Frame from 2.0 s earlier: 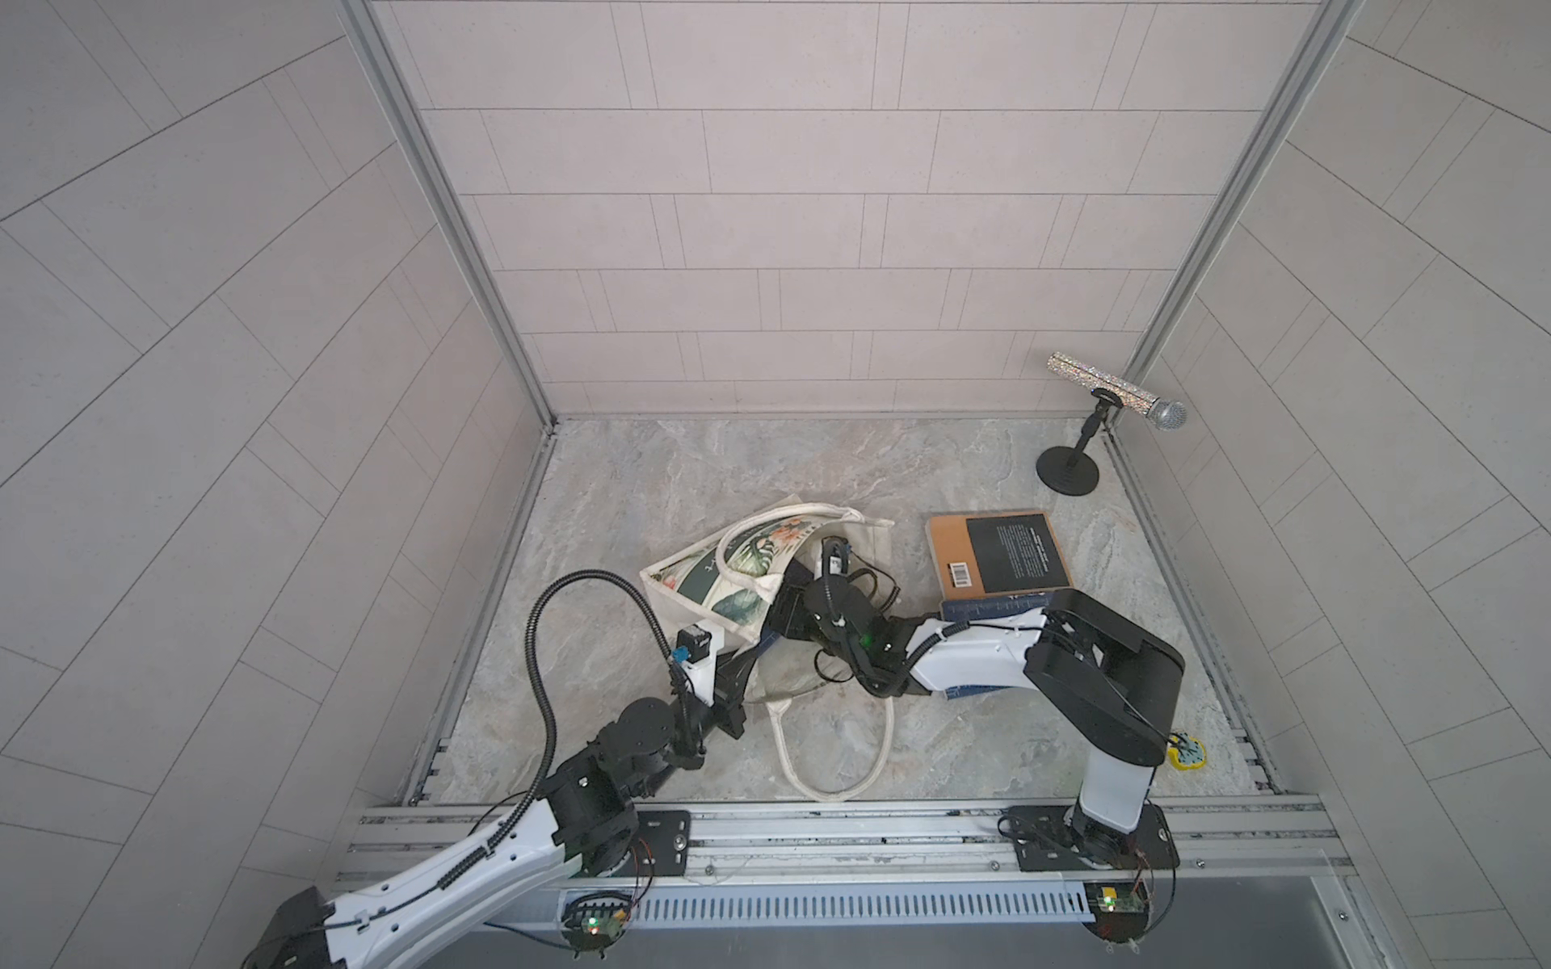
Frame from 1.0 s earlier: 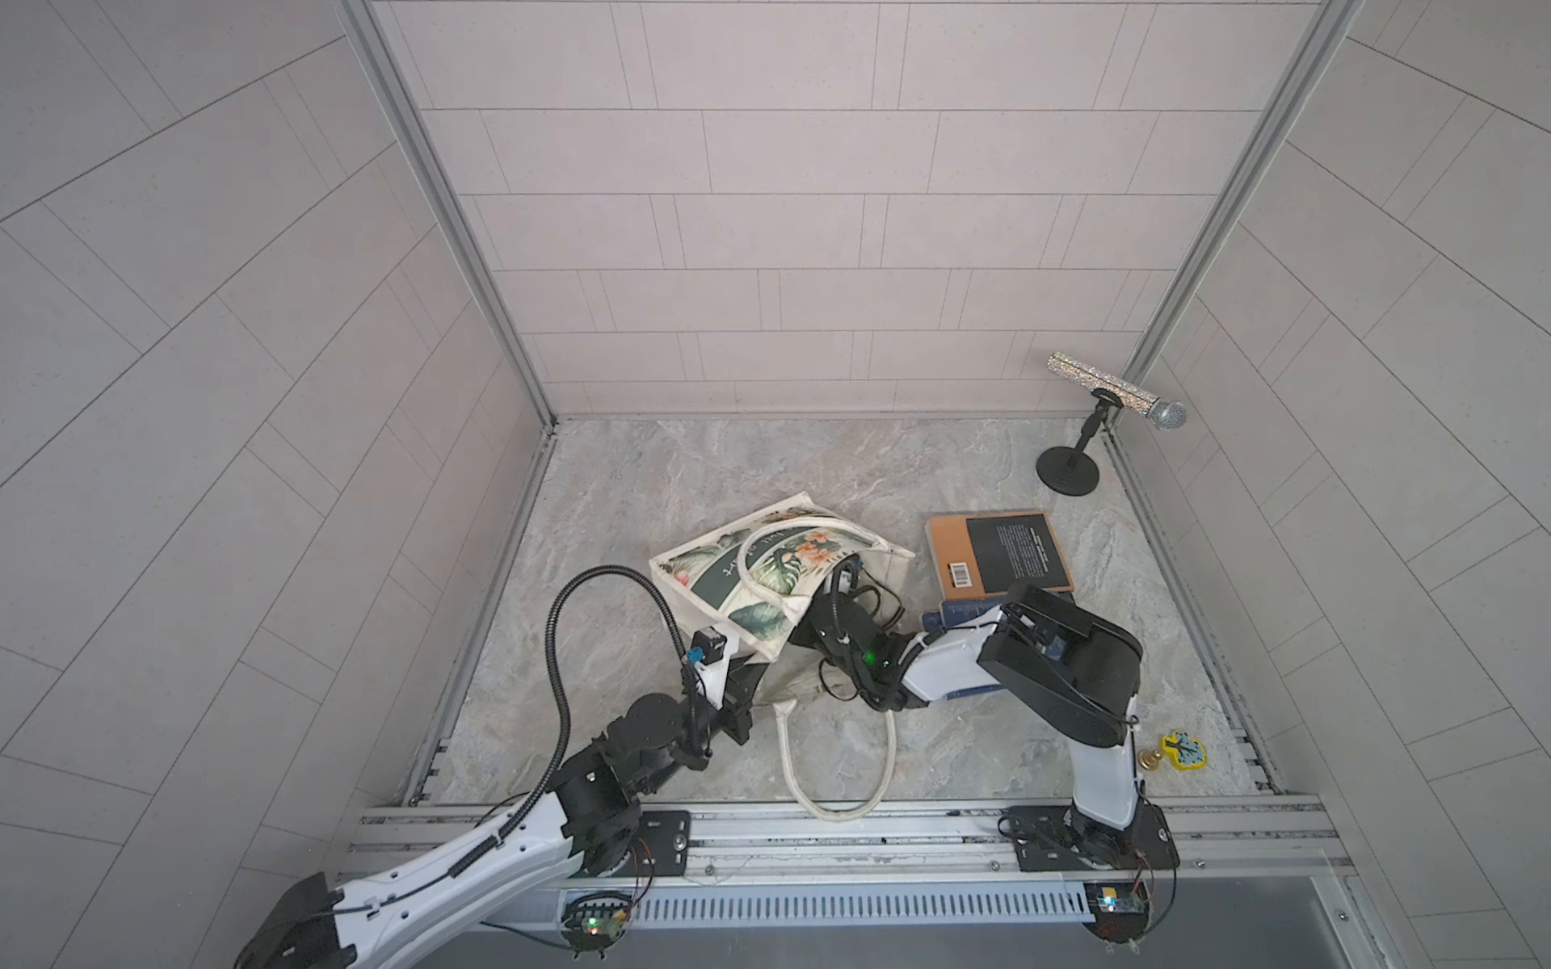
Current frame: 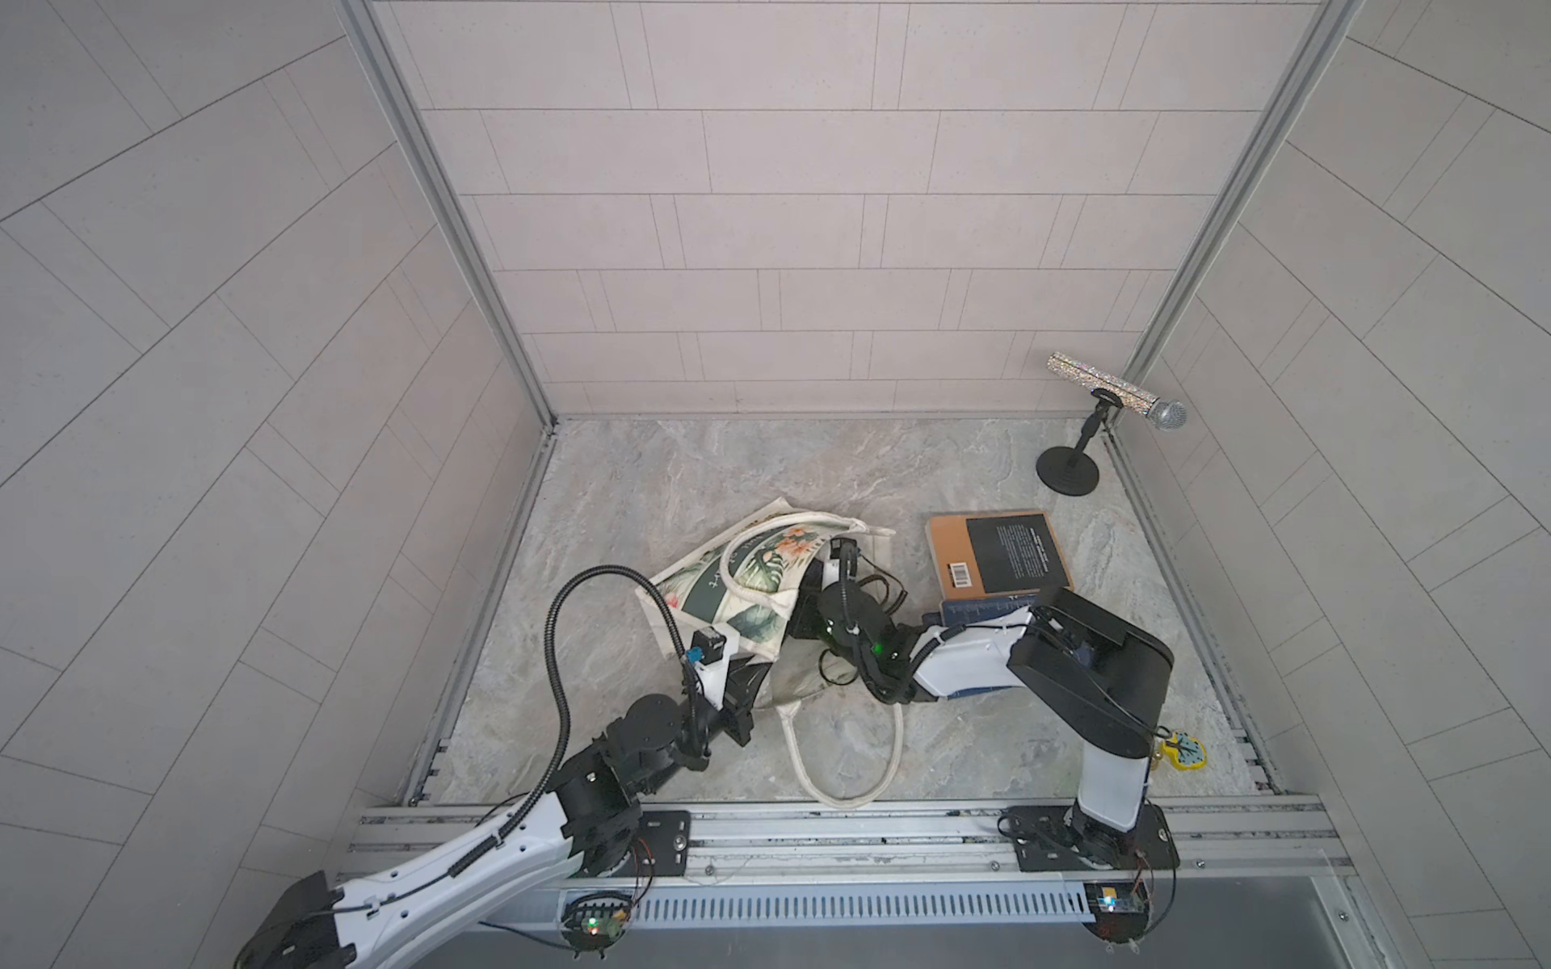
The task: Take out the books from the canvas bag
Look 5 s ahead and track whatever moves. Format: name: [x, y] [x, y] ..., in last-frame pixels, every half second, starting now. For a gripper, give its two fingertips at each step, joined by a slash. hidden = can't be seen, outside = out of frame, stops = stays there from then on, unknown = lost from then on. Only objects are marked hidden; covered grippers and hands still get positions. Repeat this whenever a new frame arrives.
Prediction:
floral canvas tote bag: [771, 598] [769, 598] [768, 598] [768, 600] [761, 593] [757, 591] [759, 594] [768, 596] [778, 598] [800, 591] [802, 589]
dark navy book: hidden hidden [768, 597] [768, 598] hidden hidden hidden hidden [780, 589] [800, 577] [802, 577]
left gripper: [768, 664]/[754, 656] [748, 656]/[735, 652] [733, 650]/[721, 650] [736, 656]/[722, 654] [739, 660]/[724, 656] [741, 663]/[726, 658] [744, 666]/[729, 661] [743, 659]/[729, 656] [742, 652]/[729, 652] [734, 642]/[708, 637] [759, 591]/[717, 579]
right gripper: [780, 615]/[795, 581] [764, 626]/[777, 596] [755, 633]/[767, 607] [759, 628]/[771, 602] [755, 618]/[767, 591] [757, 614]/[767, 589] [763, 608]/[771, 594] [782, 600]/[788, 586] [800, 591]/[805, 579] stops

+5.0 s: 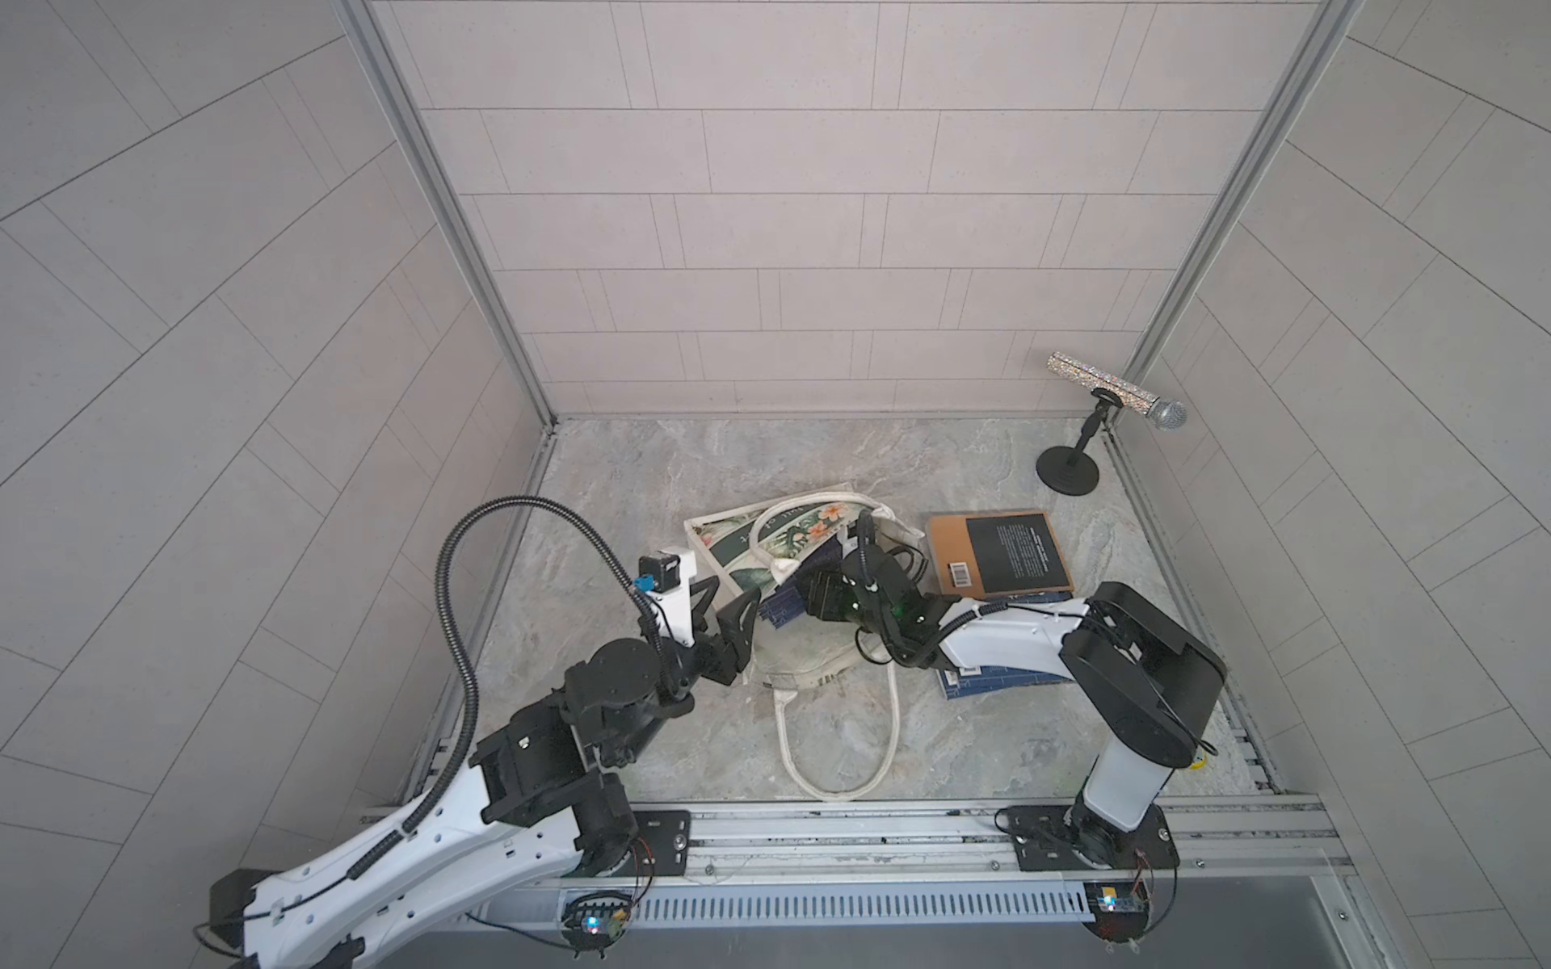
left gripper: [759, 591]/[717, 579] [856, 596]/[824, 569] [872, 577]/[853, 557] [863, 543]/[853, 533] [826, 559]/[817, 551] [795, 575]/[785, 568] [779, 590]/[769, 583] [780, 595]/[770, 587] [785, 597]/[776, 590] stops
right gripper: [802, 589]/[807, 577] [809, 589]/[814, 577] [822, 606]/[829, 584] [822, 625]/[822, 596] [823, 678]/[817, 632] [807, 702]/[803, 650] [776, 679]/[782, 636] [771, 667]/[781, 629] [780, 644]/[794, 609] [778, 632]/[797, 599] [775, 623]/[789, 601]

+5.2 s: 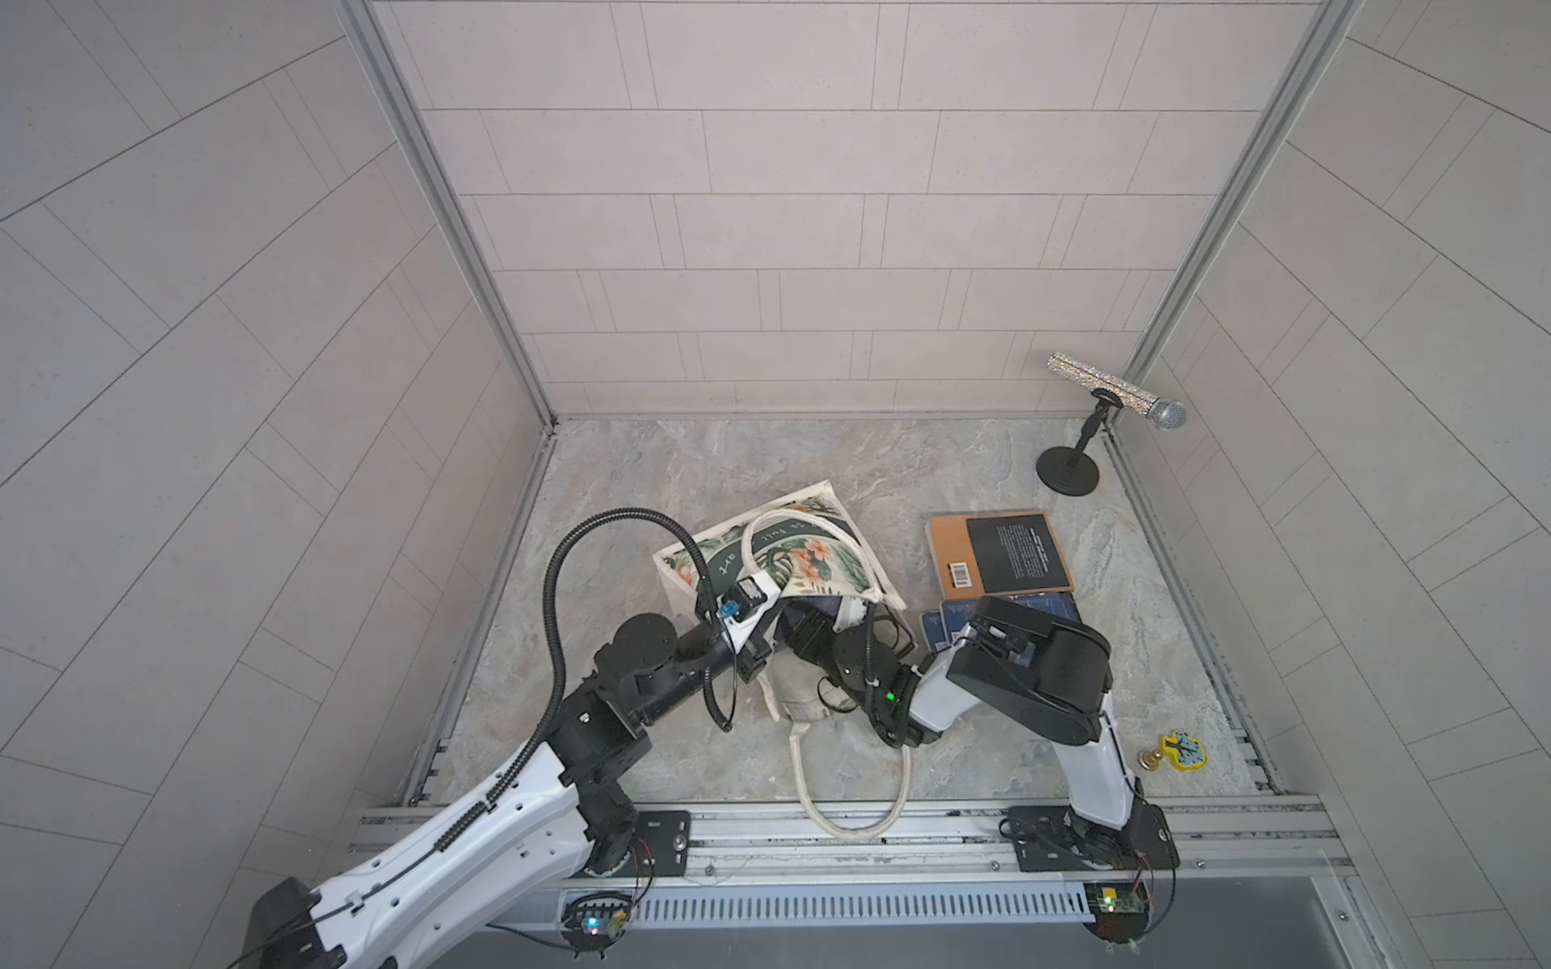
dark navy book: [790, 589] [802, 606] [807, 613] stops
right gripper: [775, 618]/[785, 603] [797, 632]/[805, 620] [802, 640]/[809, 627] [802, 640]/[809, 628] [803, 644]/[810, 630] [804, 656]/[811, 635] [804, 675]/[811, 643] [808, 669]/[818, 635] [799, 656]/[812, 623] [783, 630]/[800, 598] [783, 622]/[792, 604]

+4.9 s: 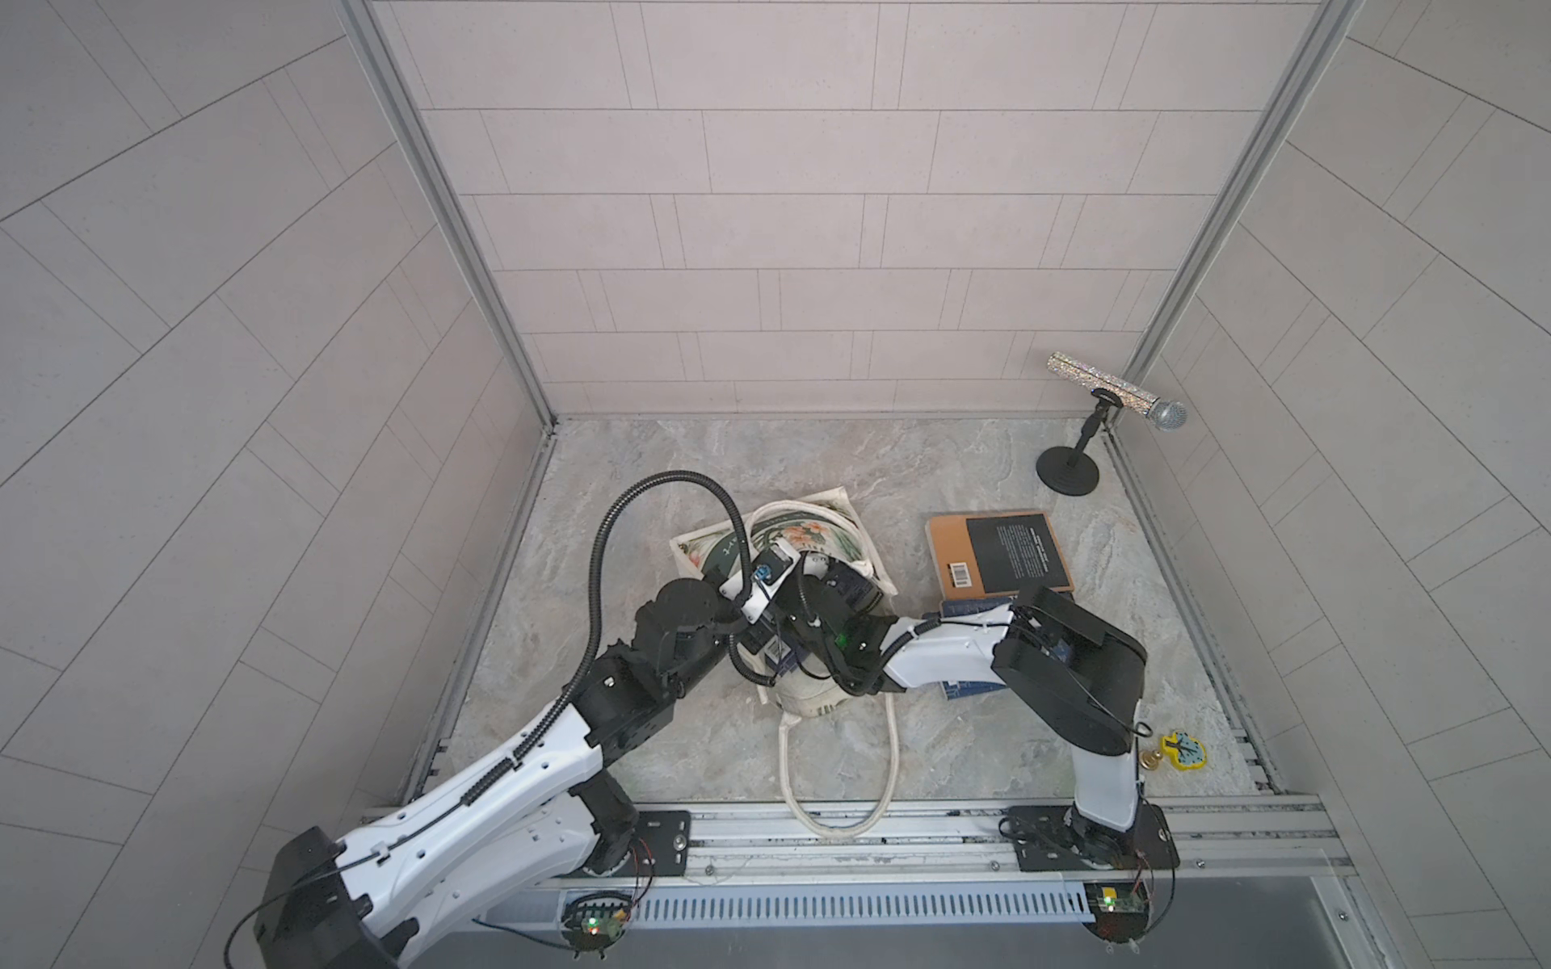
dark navy book: [814, 615] [800, 610] [888, 583] [959, 558] [1003, 545] [1000, 548] stops
right gripper: [780, 623]/[790, 603] [792, 618]/[797, 606] [899, 609]/[904, 599] [959, 584]/[966, 573] [992, 574]/[1002, 560] [989, 578]/[1002, 558] [999, 565]/[1008, 540] [990, 571]/[1005, 541] [938, 630]/[939, 591] [885, 689]/[873, 641] [830, 720]/[815, 668]

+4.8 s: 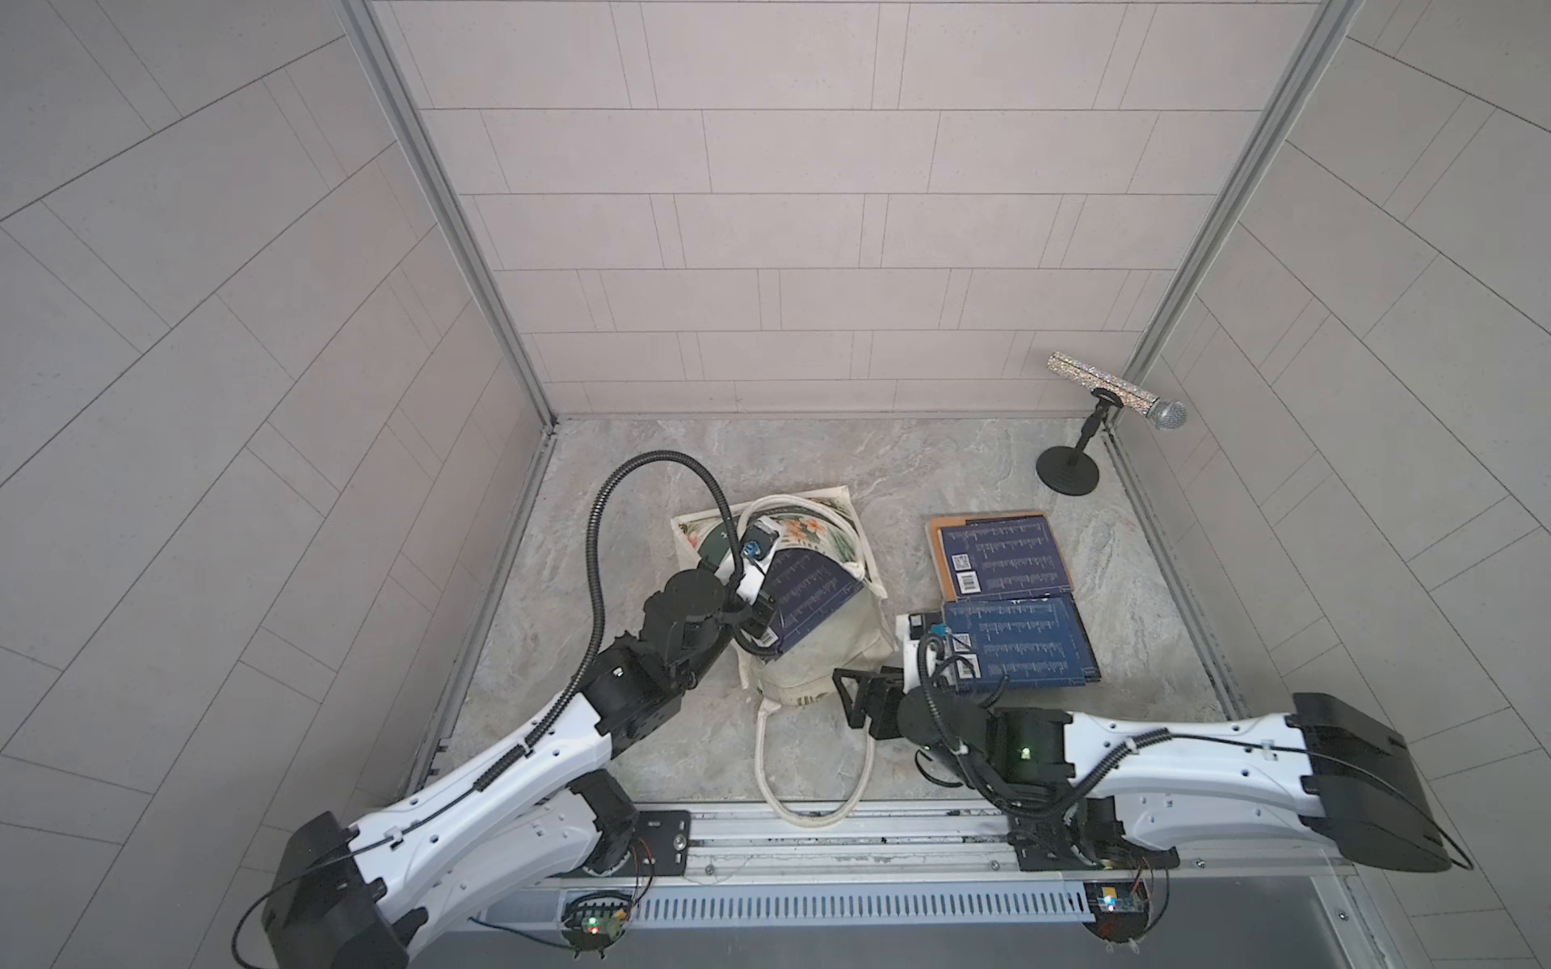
right gripper: [853, 724]/[834, 671] [795, 715]/[788, 664] [783, 688]/[786, 644] [773, 664]/[785, 625] [770, 653]/[784, 616] [768, 641]/[783, 606] [769, 634]/[785, 600] [785, 642]/[795, 610] [778, 623]/[790, 594] [786, 631]/[796, 600] [772, 638]/[786, 607]

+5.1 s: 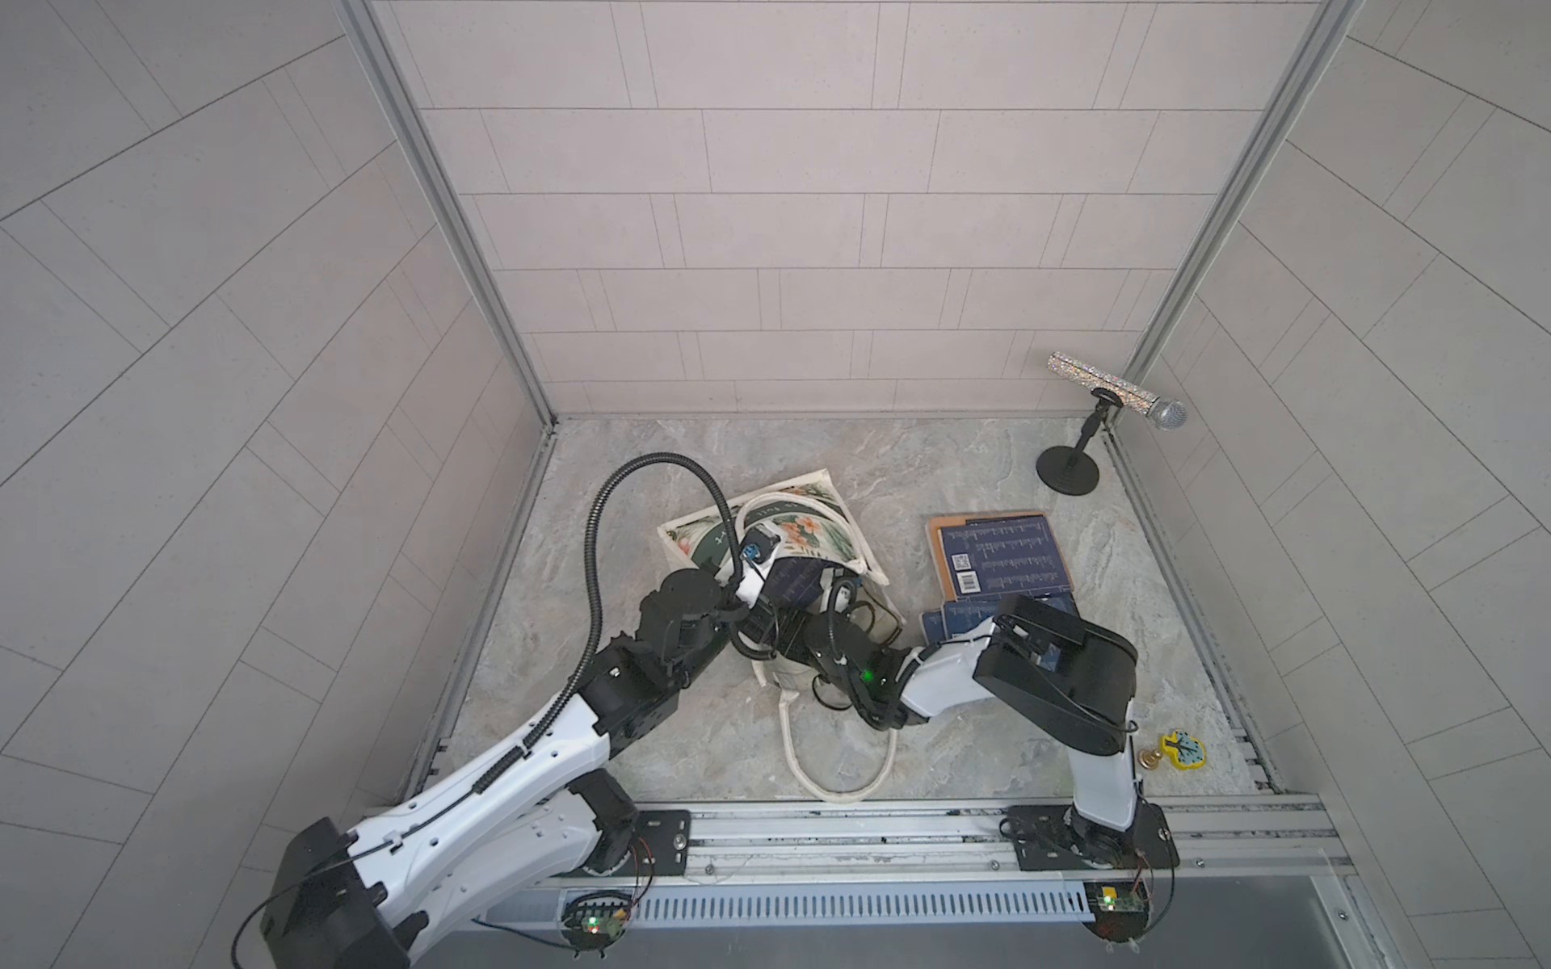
dark navy book: [783, 584] [780, 581] [782, 592] [781, 594] [780, 596] [786, 597] [793, 598] stops
right gripper: [768, 640]/[783, 608] [763, 623]/[780, 596] [776, 625]/[785, 607] [770, 615]/[777, 600] [764, 613]/[771, 598] [773, 613]/[780, 599] [784, 613]/[791, 600] [794, 617]/[801, 604] [805, 626]/[811, 613] [807, 642]/[813, 621] [802, 654]/[810, 627]

